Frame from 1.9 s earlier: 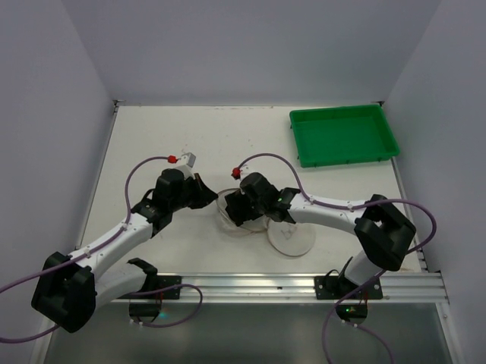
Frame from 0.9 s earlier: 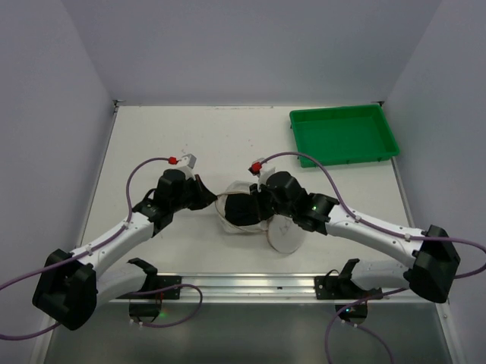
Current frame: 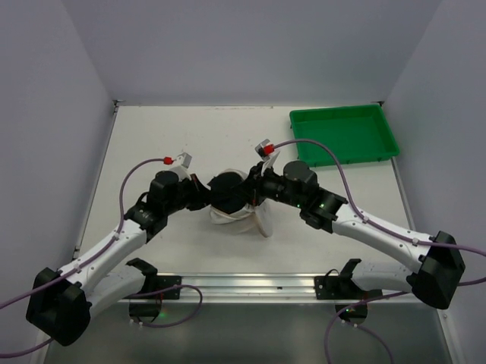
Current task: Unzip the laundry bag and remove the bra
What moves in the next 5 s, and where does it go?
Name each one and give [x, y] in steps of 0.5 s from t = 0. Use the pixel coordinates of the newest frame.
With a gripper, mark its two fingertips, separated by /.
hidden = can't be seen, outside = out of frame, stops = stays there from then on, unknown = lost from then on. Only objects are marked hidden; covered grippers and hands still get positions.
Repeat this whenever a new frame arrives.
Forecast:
white mesh laundry bag: [241, 204] [250, 195] [249, 198] [253, 202] [253, 201] stops
black bra: [230, 192] [245, 195] [234, 195] [265, 155] [337, 121] [353, 129] [351, 133] stops
robot's left gripper: [217, 196]/[217, 196] [216, 199]/[216, 199] [215, 201]/[215, 201] [214, 203]/[214, 203] [214, 203]/[214, 203] [214, 205]/[214, 205] [214, 207]/[214, 207] [213, 202]/[213, 202] [211, 202]/[211, 202] [209, 206]/[209, 206] [208, 209]/[208, 209]
robot's right gripper: [231, 188]/[231, 188] [253, 189]/[254, 189] [230, 196]/[231, 195] [278, 139]/[278, 139] [352, 107]/[353, 108] [362, 116]/[363, 118] [357, 111]/[373, 129] [289, 133]/[310, 136] [231, 208]/[243, 200] [226, 212]/[242, 205] [223, 203]/[243, 195]

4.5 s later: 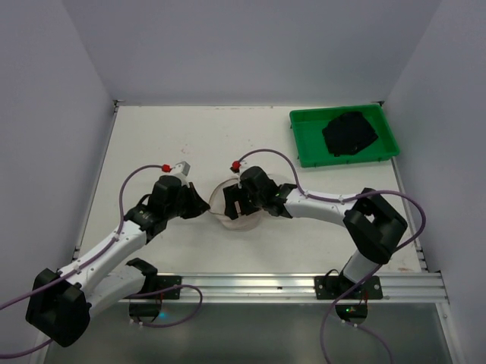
white mesh laundry bag: [251, 202] [249, 200] [249, 204] [249, 207] [246, 226] [244, 228] [252, 229] stops
pale pink bra: [238, 208] [238, 206] [233, 212] [233, 215] [233, 219] [230, 211] [220, 179] [267, 128] [321, 108] [319, 117] [326, 133]
robot's left gripper: [209, 206]/[209, 206] [208, 209]/[208, 209] [208, 210]/[208, 210] [208, 215]/[208, 215] [209, 214]/[209, 214] [212, 214]/[212, 214] [213, 212]/[213, 212] [210, 215]/[210, 215] stops
robot's right gripper: [226, 213]/[243, 205] [223, 202]/[243, 195] [220, 218]/[240, 207] [232, 216]/[232, 216] [230, 218]/[230, 218] [225, 208]/[225, 208] [212, 173]/[212, 173] [254, 111]/[255, 111] [323, 88]/[323, 88] [321, 97]/[321, 97] [331, 118]/[331, 119]

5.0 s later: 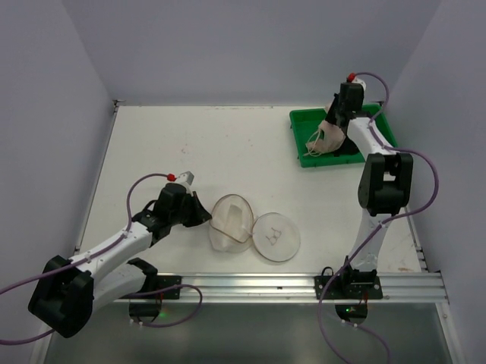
white mesh laundry bag: [254, 229] [254, 229] [253, 229] [250, 225] [249, 222] [248, 220] [247, 220] [243, 219] [244, 216] [243, 213] [231, 214]
robot's left gripper: [211, 216]/[211, 216] [210, 215]/[210, 215] [211, 214]/[211, 214] [211, 205]/[211, 205] [207, 205]/[207, 205] [205, 207]/[205, 207] [204, 213]/[204, 213] [204, 213]/[204, 213] [204, 213]/[204, 213] [206, 215]/[206, 215] [209, 216]/[209, 216]
robot's right gripper: [330, 117]/[330, 117] [314, 123]/[331, 129] [299, 152]/[322, 158] [271, 224]/[290, 226] [259, 229]/[275, 232] [257, 197]/[276, 199] [280, 213]/[300, 217] [276, 220]/[289, 223] [285, 223]/[285, 223] [283, 198]/[283, 198] [248, 204]/[248, 204]

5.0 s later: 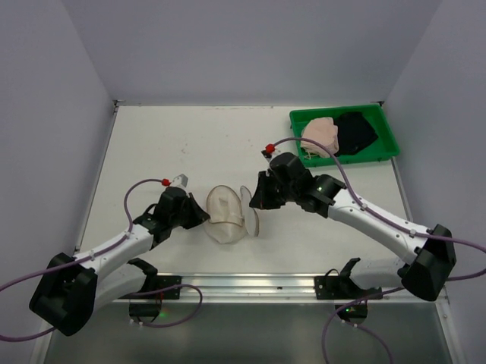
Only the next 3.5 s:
white mesh laundry bag: [232, 214] [229, 218] [226, 221] [236, 221] [240, 219] stops
robot's left gripper: [209, 216]/[209, 216] [208, 220]/[208, 220] [207, 226]/[207, 226] [194, 219]/[199, 216] [177, 202]/[199, 195] [157, 184]/[182, 175] [124, 171]/[153, 164] [73, 186]/[107, 177]
robot's right gripper: [251, 204]/[251, 204] [214, 206]/[214, 206] [202, 211]/[202, 211] [207, 220]/[211, 220] [202, 204]/[223, 198] [298, 156]/[322, 162] [361, 175]/[390, 184] [385, 196]/[417, 201]

